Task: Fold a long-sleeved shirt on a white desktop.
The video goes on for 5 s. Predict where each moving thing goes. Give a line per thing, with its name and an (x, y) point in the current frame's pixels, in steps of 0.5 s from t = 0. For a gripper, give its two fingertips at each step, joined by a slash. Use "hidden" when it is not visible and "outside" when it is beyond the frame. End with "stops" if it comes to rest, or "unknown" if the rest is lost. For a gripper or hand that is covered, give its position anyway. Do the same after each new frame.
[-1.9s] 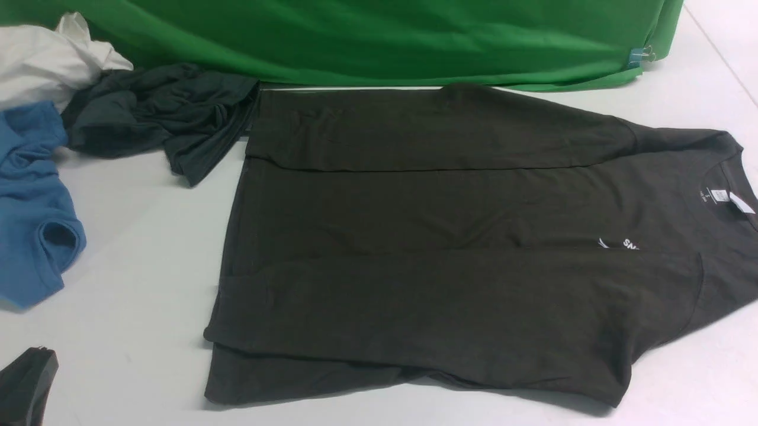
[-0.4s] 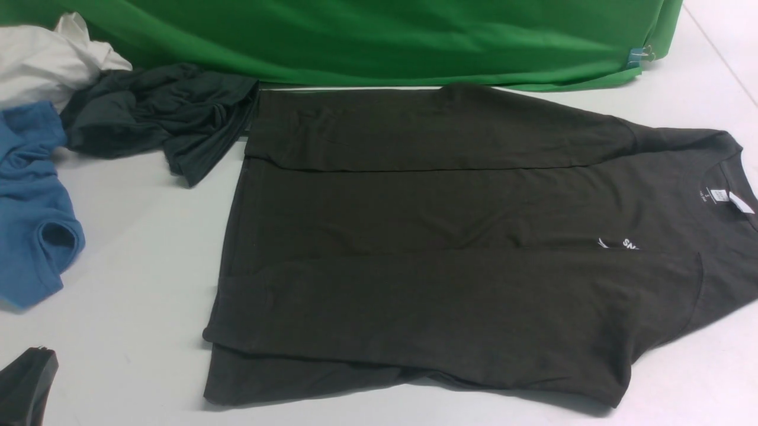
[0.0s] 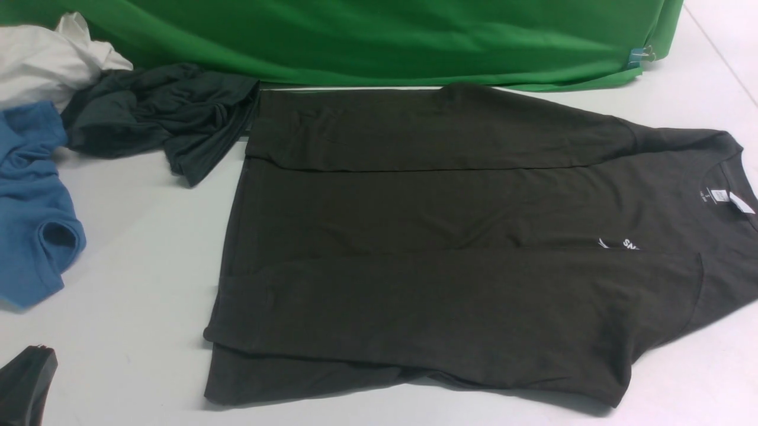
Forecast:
robot's left gripper: (35, 361)/(40, 362) (9, 323)/(15, 324) outside outside (7, 48)/(12, 49) (153, 262)/(165, 261) (206, 304)/(240, 298) (224, 295)/(245, 291) (232, 290)/(237, 289) (248, 265)/(253, 264) (253, 232)/(258, 232)
robot's right gripper: outside outside outside outside outside (644, 177)/(671, 169) (593, 194)/(618, 184) (590, 187)/(616, 178) (589, 183)/(615, 174) stops

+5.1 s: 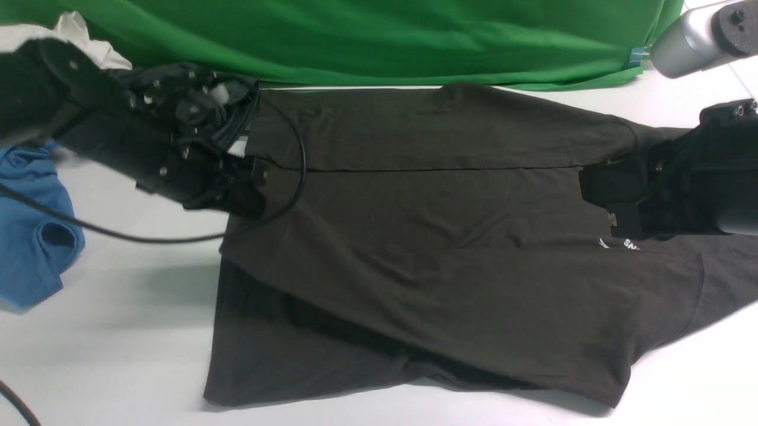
robot's left gripper: (254, 209)/(259, 208) (246, 162)/(250, 162) (241, 190)/(259, 189) (255, 148)/(295, 131) (237, 137)/(275, 120) (252, 143)/(279, 134) (269, 144)/(273, 142) (257, 118)/(260, 117) (236, 153)/(240, 153) (237, 183)/(240, 183) (193, 227)/(229, 225)
robot's right gripper: (588, 182)/(614, 172) (588, 181)/(614, 171) (586, 176)/(612, 166) (595, 165)/(621, 156) (599, 135)/(626, 127) (597, 126)/(624, 117) (596, 123)/(623, 115) (612, 175)/(639, 166) (634, 201)/(662, 192) (634, 200)/(662, 191) (627, 181)/(654, 171)

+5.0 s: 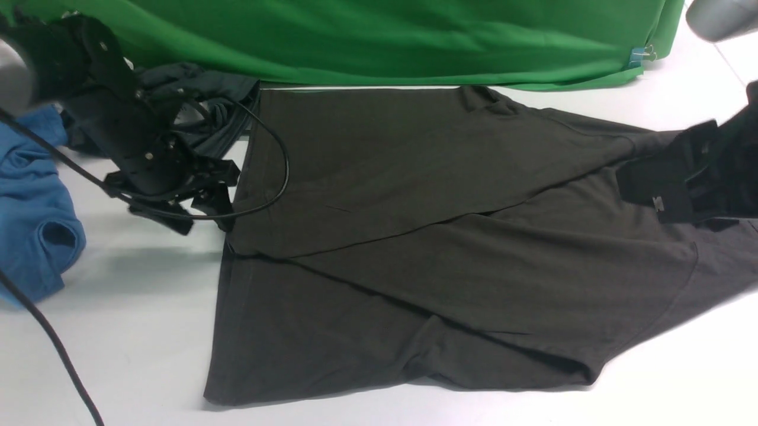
black long-sleeved shirt: (462, 241) (462, 241) (462, 241) (462, 241) (462, 241) (462, 240) (463, 239) (463, 239) (463, 239) (468, 250) (476, 280)
robot's left gripper: (193, 227)/(229, 225) (177, 361)/(243, 360) (178, 375)/(248, 365) (210, 391)/(249, 384) (231, 372)/(235, 372) (221, 354)/(224, 354) (216, 346)/(220, 346) (216, 343)/(220, 343) (216, 343)/(220, 343) (219, 346)/(222, 346) (186, 403)/(189, 403)
robot's right gripper: (627, 181)/(654, 171) (610, 149)/(637, 138) (608, 143)/(634, 130) (612, 155)/(638, 140) (625, 251)/(644, 228) (619, 254)/(638, 229) (649, 371)/(656, 321) (616, 397)/(617, 350) (573, 402)/(573, 364) (599, 385)/(599, 383) outside

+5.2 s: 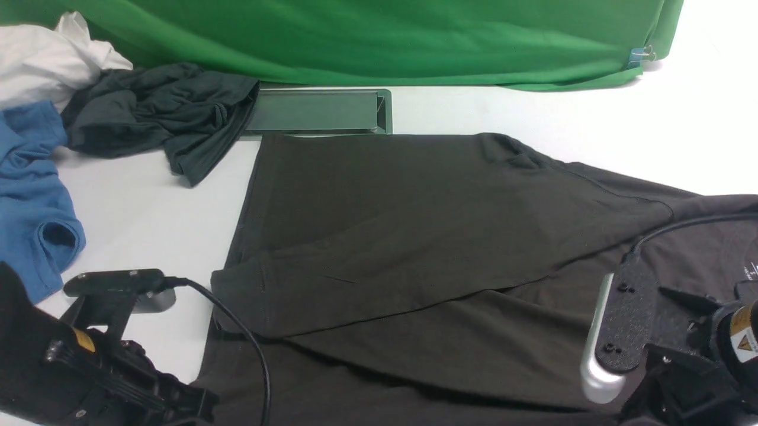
black long-sleeved shirt: (480, 296) (480, 265) (481, 234) (482, 204) (482, 204) (482, 204) (466, 211) (434, 228) (447, 231) (516, 234) (585, 236)
robot's left gripper: outside (202, 249)/(206, 249) (255, 108)/(260, 108) (219, 106)/(270, 111) (187, 203)/(239, 178) (208, 219)/(251, 187) (236, 216)/(243, 211) (152, 290)/(159, 284) (189, 150)/(195, 144) (645, 64)/(656, 61) (709, 223)/(755, 228)
robot's right gripper: (634, 425)/(634, 423) (621, 242)/(621, 240) (542, 123)/(544, 120) (548, 104)/(587, 76) outside (614, 212)/(668, 194) (618, 230)/(673, 213) (684, 189)/(750, 172) (700, 166)/outside (736, 90)/outside (751, 104)/outside

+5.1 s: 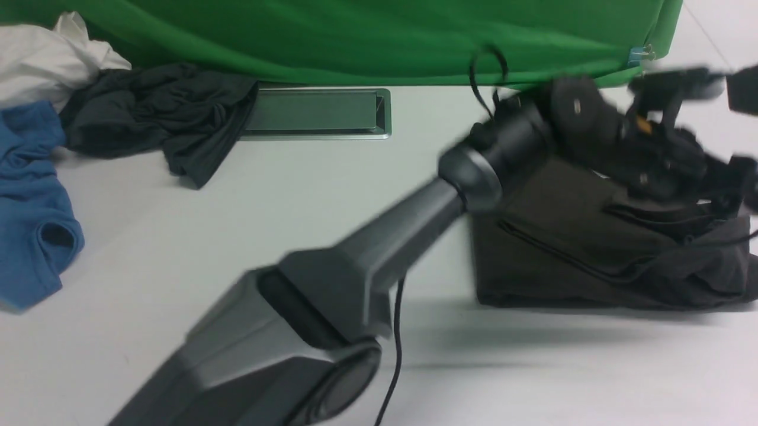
black long-sleeved shirt: (599, 237) (599, 237) (599, 237) (599, 237) (599, 237) (600, 236) (608, 219) (610, 216) (605, 228) (602, 237) (602, 237)
robot's left gripper: (708, 196)/outside outside (370, 7)/(398, 9) (290, 162)/(294, 164) (207, 209)/(211, 210) (208, 200)/(212, 201) (208, 201)/(212, 201) (213, 197)/(217, 198) stops
robot's right gripper: (741, 87)/outside (698, 98)/outside (578, 183)/(627, 157) (515, 207)/(556, 181) (495, 233)/(532, 211) (520, 212)/(523, 211) (692, 103)/(696, 102) (543, 153)/(546, 152) (514, 198)/(534, 189) (646, 147)/(684, 134) (642, 198)/(663, 193)

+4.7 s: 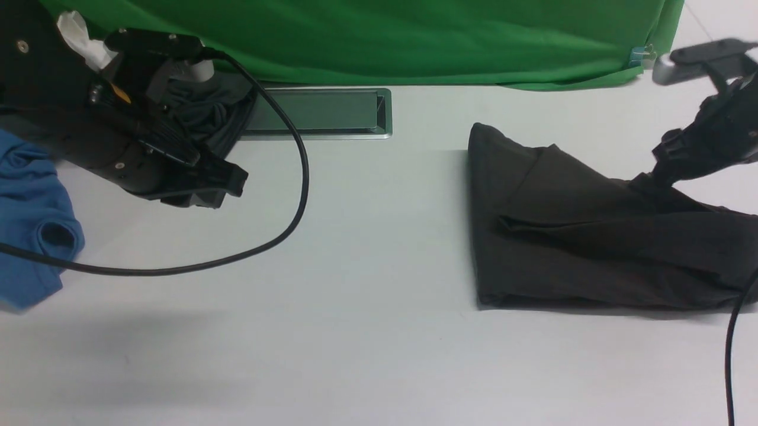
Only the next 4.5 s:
black long-sleeved shirt: (602, 237) (602, 237) (610, 231) (611, 232) (611, 232) (611, 232) (611, 231) (623, 217) (628, 211) (619, 219)
robot's left gripper: (213, 196)/(217, 197) (213, 195)/(217, 196) (213, 195)/(217, 196) (217, 195)/(221, 196) (221, 194)/(225, 195) (222, 196)/(226, 197) (222, 196)/(226, 197) (222, 195)/(226, 196) (227, 193)/(231, 194) (229, 201)/(235, 202)
robot's right gripper: (653, 182)/(688, 174) (651, 196)/(653, 196) (709, 172)/(710, 172) (748, 181)/outside (611, 110)/(655, 95) (499, 236)/(525, 205) (543, 197)/(545, 195) (722, 129)/(726, 128) (702, 112)/(748, 95) (658, 106)/(664, 106)

